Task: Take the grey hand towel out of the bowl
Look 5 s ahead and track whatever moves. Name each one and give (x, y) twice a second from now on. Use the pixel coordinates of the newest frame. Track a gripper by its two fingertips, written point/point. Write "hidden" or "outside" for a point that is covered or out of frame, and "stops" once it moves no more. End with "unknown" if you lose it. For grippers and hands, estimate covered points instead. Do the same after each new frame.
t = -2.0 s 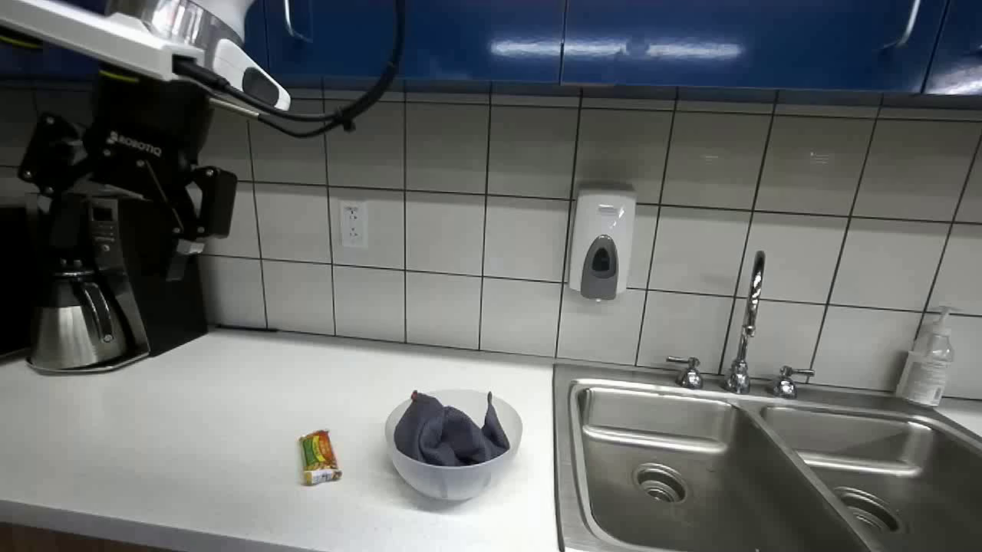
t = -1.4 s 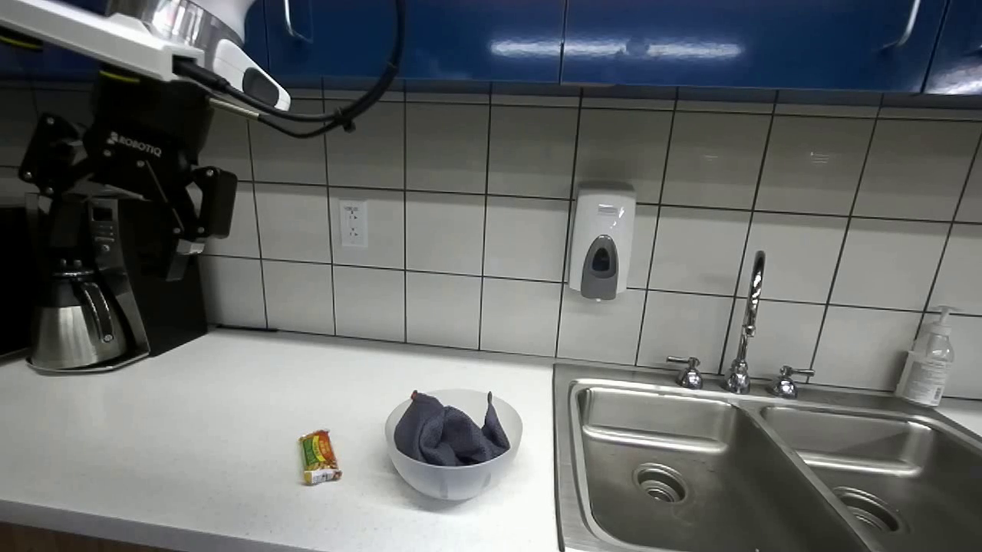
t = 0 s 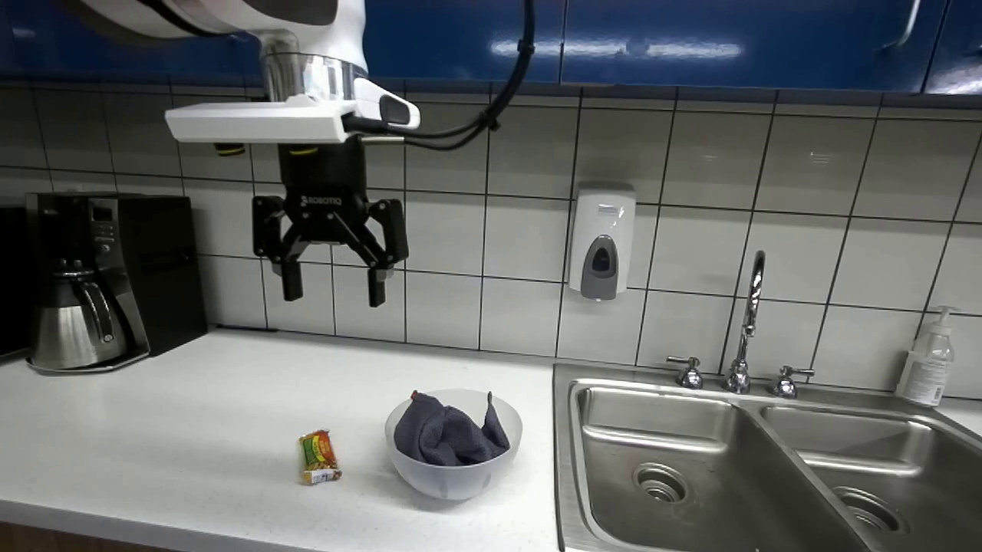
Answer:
grey hand towel: (450, 439) (450, 439) (450, 439) (450, 439) (450, 439) (450, 439) (450, 439) (450, 439) (451, 439) (450, 432) (436, 408)
gripper: (376, 303)/(296, 300) (442, 319)/(367, 316) (473, 349)/(404, 344) (482, 379)/(418, 373) (480, 395)/(420, 388) (470, 409)/(412, 402) (464, 423)/(406, 416) (450, 434)/(411, 429) (433, 430)/(428, 429) (436, 408)/(432, 407) (427, 361)/(423, 361)

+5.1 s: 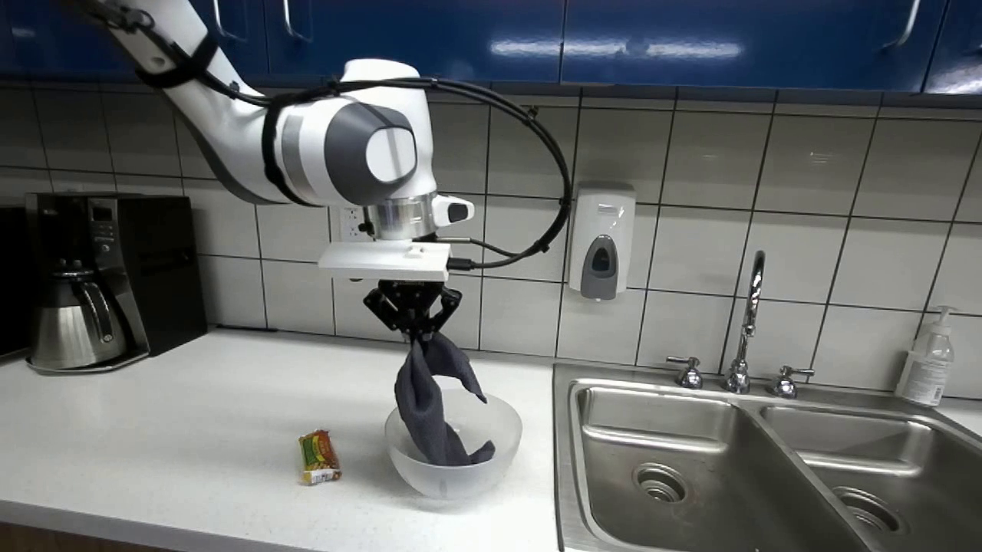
grey hand towel: (434, 405) (405, 373) (350, 351) (289, 349) (264, 381) (252, 405) (247, 415) (242, 423) (234, 423) (226, 425) (226, 425)
gripper: (423, 355)/(420, 355) (388, 314)/(384, 314) (316, 287)/(313, 287) (261, 285)/(257, 285) (260, 324)/(256, 325) (254, 356)/(250, 356) (249, 384)/(242, 384) (266, 387)/(227, 387) (270, 361)/(215, 360) (247, 327)/(188, 327) (242, 319)/(180, 319)

